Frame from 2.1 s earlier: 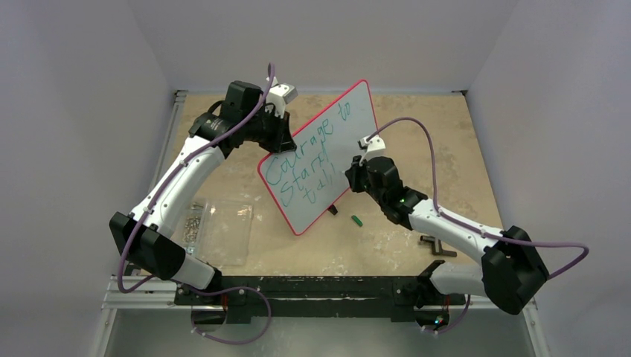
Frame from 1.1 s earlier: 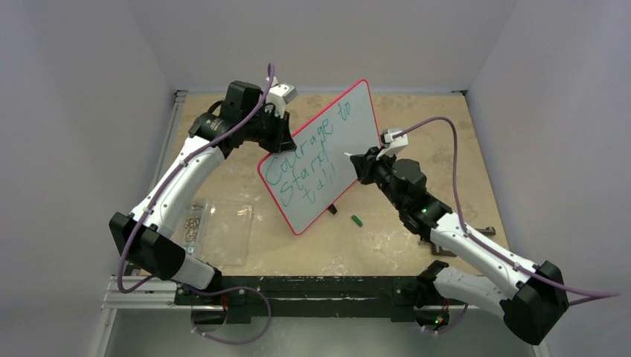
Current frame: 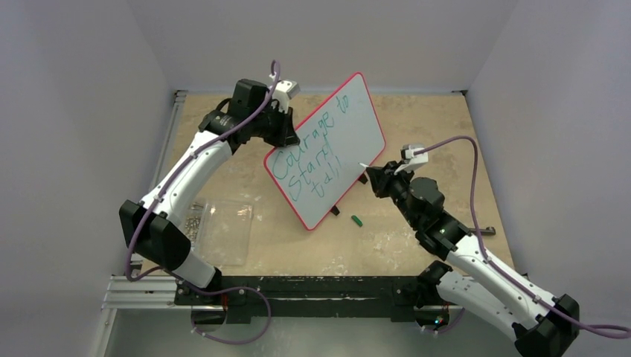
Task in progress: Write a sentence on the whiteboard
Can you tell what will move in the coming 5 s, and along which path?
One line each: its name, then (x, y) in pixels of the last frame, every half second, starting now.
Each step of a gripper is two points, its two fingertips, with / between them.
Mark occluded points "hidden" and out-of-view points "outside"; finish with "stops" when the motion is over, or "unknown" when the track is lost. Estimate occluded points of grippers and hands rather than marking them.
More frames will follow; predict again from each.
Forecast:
red-framed whiteboard: (326, 151) (322, 153) (319, 155) (313, 159) (302, 158) (274, 154) (249, 149) (244, 147) stops
white marker pen: (372, 170) (372, 172) (373, 175) (373, 175) (373, 175) (362, 175) (358, 171) (373, 164) (395, 158) (408, 156) (414, 154)
wire stand with black clips: (334, 183) (335, 184) (336, 185) (336, 185) (335, 172) (319, 163) (309, 163) stops
robot's left gripper: (295, 141)/(296, 141) (290, 142)/(292, 143) (277, 146)/(282, 149) (265, 152)/(272, 156) (252, 155)/(262, 160) (264, 153)/(275, 161) (276, 169)/(288, 175) (285, 162)/(296, 170) (325, 197)/(331, 208) (349, 212)/(349, 222) (358, 211)/(356, 221)
robot's right gripper: (369, 167)/(372, 167) (369, 170)/(371, 170) (370, 172)/(372, 171) (370, 172)/(372, 171) (369, 173)/(372, 173) (359, 171)/(362, 171) (354, 167)/(356, 166) (368, 160)/(371, 160) (399, 150)/(402, 150) (405, 154)/(408, 155) (416, 149)/(419, 150)

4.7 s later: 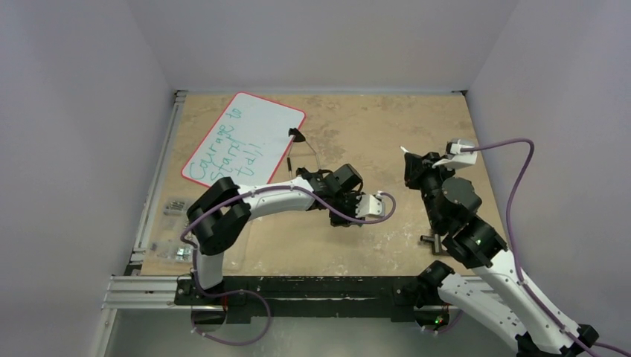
white marker pen: (410, 157) (416, 153) (417, 152) (418, 147) (396, 137) (357, 160) (331, 176) (328, 178) (326, 179) (324, 181) (324, 187)
green marker cap: (357, 221) (357, 221) (357, 221) (356, 222) (333, 180) (317, 183) (307, 185) (306, 183) (305, 184) (305, 185) (306, 193)
robot's left gripper: (350, 214)/(349, 225) (361, 212)/(359, 221) (357, 220)/(357, 222) (353, 222)/(352, 223) (331, 180)/(331, 182) (308, 184)/(308, 185) (303, 186)/(303, 188) (302, 185)/(302, 187) (301, 185)/(301, 187) (300, 187)/(301, 188) (302, 194)/(302, 195)
robot's right gripper: (409, 153)/(412, 153) (416, 149)/(419, 149) (417, 149)/(420, 149) (417, 143)/(420, 144) (397, 135)/(400, 135) (346, 160)/(348, 159) (332, 176)/(333, 174) (330, 177)/(331, 175) (328, 175)/(330, 174) (327, 178)/(328, 177) (320, 187)/(320, 185)

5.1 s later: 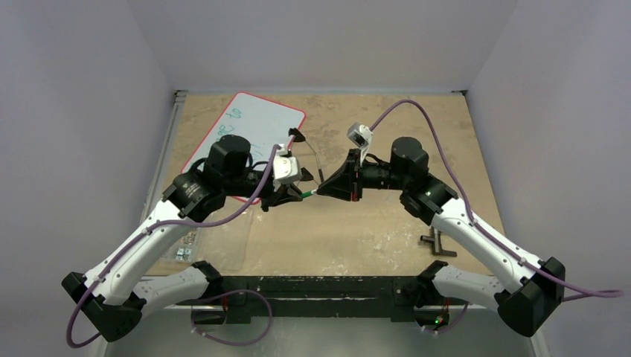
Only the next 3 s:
green marker cap: (306, 194) (303, 193) (299, 194) (307, 197) (314, 202) hidden (317, 203)
robot's left gripper: (302, 195)/(302, 196) (302, 191)/(303, 192) (298, 196)/(299, 197) (314, 190)/(314, 191) (320, 196)/(320, 196) (321, 206)/(322, 207) (307, 173)/(325, 197)
robot's right gripper: (318, 188)/(319, 186) (314, 184)/(315, 183) (306, 187)/(308, 186) (319, 181)/(334, 179) (354, 163)/(385, 162) (371, 159)/(404, 160) (368, 158)/(399, 157)

